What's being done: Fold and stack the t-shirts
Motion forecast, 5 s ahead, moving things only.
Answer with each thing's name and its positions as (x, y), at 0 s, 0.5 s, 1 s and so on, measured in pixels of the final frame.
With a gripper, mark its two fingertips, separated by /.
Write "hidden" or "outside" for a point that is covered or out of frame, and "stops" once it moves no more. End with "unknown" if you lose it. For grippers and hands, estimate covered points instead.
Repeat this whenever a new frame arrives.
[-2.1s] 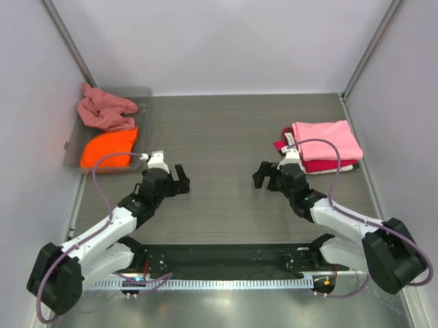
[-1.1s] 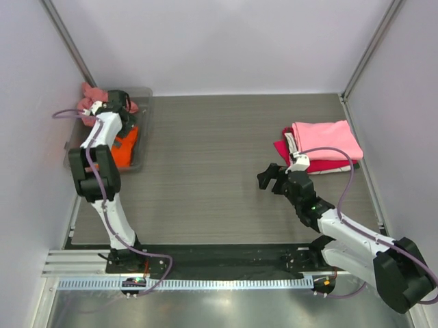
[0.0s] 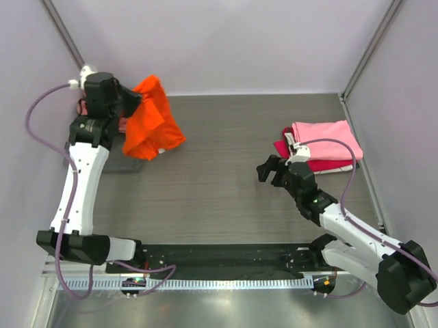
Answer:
orange t-shirt: (152, 122) (224, 134) (227, 160) (226, 165) (226, 165) (227, 164) (232, 162) (231, 157) (233, 159) (234, 186) (234, 186)
robot's left gripper: (142, 95)/(142, 95) (212, 105)/(212, 105) (179, 160)/(196, 146) (204, 146)/(224, 141) (211, 155)/(231, 157) (221, 159)/(232, 163) (192, 146)/(192, 146) (164, 124)/(164, 124) (127, 161)/(127, 160) (146, 181)/(168, 173) (189, 174)/(208, 174)
robot's right gripper: (258, 167)/(278, 170) (273, 155)/(289, 158) (260, 165)/(274, 166) (259, 159)/(273, 164) (264, 153)/(264, 153) (264, 152)/(264, 152) (270, 139)/(270, 139) (281, 103)/(281, 103) (300, 101)/(300, 101) (258, 129)/(273, 137) (276, 168)/(284, 171)

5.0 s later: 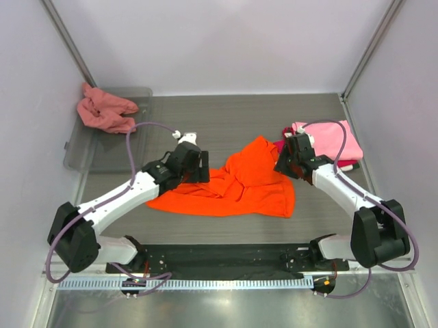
orange t-shirt: (234, 186) (234, 186) (234, 186) (234, 186) (234, 186) (234, 186) (234, 186) (234, 186) (234, 185) (228, 178) (246, 178)
robot's left gripper: (189, 174)/(208, 174) (204, 172)/(222, 175) (211, 176)/(229, 181) (223, 184)/(235, 190) (221, 189)/(226, 191) (224, 192)/(224, 192) (217, 189)/(227, 194) (221, 195)/(222, 195) (208, 176)/(208, 176) (158, 141)/(158, 141) (108, 125)/(108, 125)
robot's right gripper: (276, 168)/(284, 172) (278, 177)/(285, 179) (281, 173)/(281, 173) (281, 178)/(281, 178) (280, 179)/(280, 179) (278, 180)/(279, 180) (281, 178)/(281, 178) (281, 178)/(281, 178) (285, 165)/(285, 165) (283, 110)/(283, 110) (332, 88)/(332, 88)

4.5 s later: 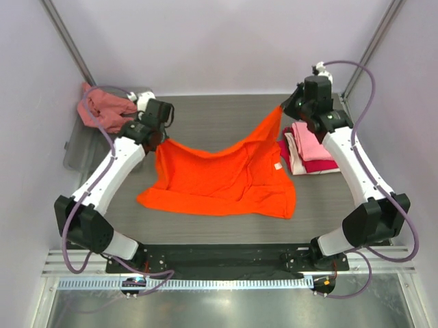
orange t-shirt: (227, 176) (247, 178) (257, 181) (225, 177) (212, 82) (215, 113) (229, 170) (229, 180) (229, 173) (229, 147) (228, 150)
robot's left gripper: (155, 137)/(155, 137) (105, 128)/(105, 128) (96, 125)/(96, 125) (143, 102)/(143, 102) (123, 54)/(123, 54) (140, 143)/(140, 143) (142, 176)/(142, 176) (141, 187)/(141, 187) (146, 188)/(146, 188) (127, 119)/(127, 119) (103, 111)/(103, 111)
robot's right gripper: (284, 105)/(284, 105) (338, 91)/(338, 91) (391, 99)/(391, 99) (285, 77)/(285, 77) (309, 20)/(309, 20) (293, 121)/(293, 121) (296, 167)/(296, 167) (293, 180)/(293, 180) (296, 180)/(296, 180) (323, 102)/(323, 102) (379, 119)/(379, 119)

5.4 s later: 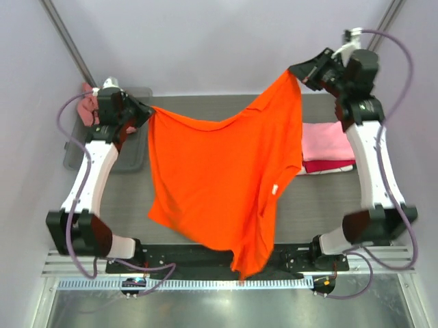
orange t-shirt: (227, 176) (226, 74) (226, 95) (227, 126) (223, 137) (222, 142) (221, 143) (222, 138) stops
robot's left gripper: (154, 109)/(154, 109) (138, 20)/(138, 20) (163, 119)/(163, 119) (164, 158)/(164, 158) (146, 164)/(146, 164) (150, 183)/(150, 183) (148, 181)/(148, 181) (150, 166)/(150, 166) (154, 162)/(154, 162) (151, 170)/(151, 170) (153, 154)/(153, 154)
robot's right gripper: (291, 67)/(291, 67) (312, 1)/(312, 1) (283, 109)/(283, 109) (275, 149)/(275, 149) (276, 170)/(276, 170) (288, 185)/(288, 185) (290, 183)/(290, 183) (285, 145)/(285, 145) (280, 130)/(280, 130) stops

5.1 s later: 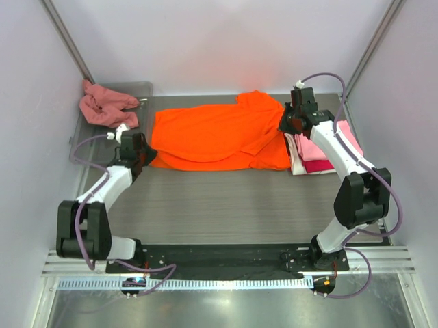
stack of folded t-shirts with pink top: (321, 147) (321, 147) (321, 147) (321, 147) (321, 147) (321, 147) (322, 147) (327, 145) (335, 142) stops
robot's left gripper: (155, 152)/(155, 152) (158, 148)/(158, 148) (154, 150)/(154, 150) (153, 147)/(153, 147) (152, 147)/(153, 146) (147, 151)/(160, 139) (155, 167)/(167, 156) (155, 173)/(167, 162) (153, 175)/(164, 164) (153, 177)/(162, 166) (149, 175)/(156, 165)
robot's right gripper: (280, 129)/(280, 129) (280, 128)/(280, 128) (277, 125)/(277, 125) (274, 114)/(274, 114) (265, 112)/(274, 115) (270, 130)/(284, 136) (281, 157)/(288, 159) (295, 164)/(299, 166) (300, 160)/(310, 168) (279, 159)/(287, 167) (288, 157)/(288, 157)

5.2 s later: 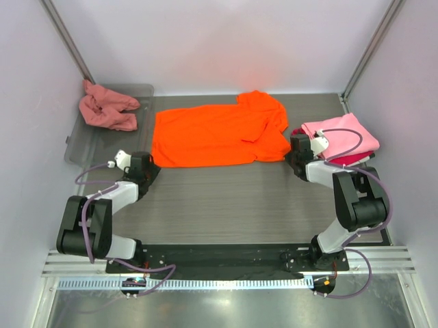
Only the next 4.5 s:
orange t-shirt: (221, 133) (222, 133) (222, 133) (223, 142) (226, 153) (227, 157) stops
robot's left gripper: (149, 176)/(155, 167) (152, 169)/(156, 162) (153, 165)/(153, 165) (146, 174)/(146, 174) (149, 192)/(149, 192) (141, 199)/(150, 185) (153, 175)/(168, 165) (212, 161)/(229, 164) (248, 166)/(255, 170) (257, 170)/(264, 178)
robot's right gripper: (291, 156)/(291, 156) (291, 156)/(291, 156) (292, 157)/(292, 157) (301, 159)/(301, 159) (304, 185)/(304, 185) (298, 175)/(306, 181) (280, 160)/(289, 164) (270, 150)/(278, 154) (273, 152)/(273, 152) (273, 152)/(273, 152)

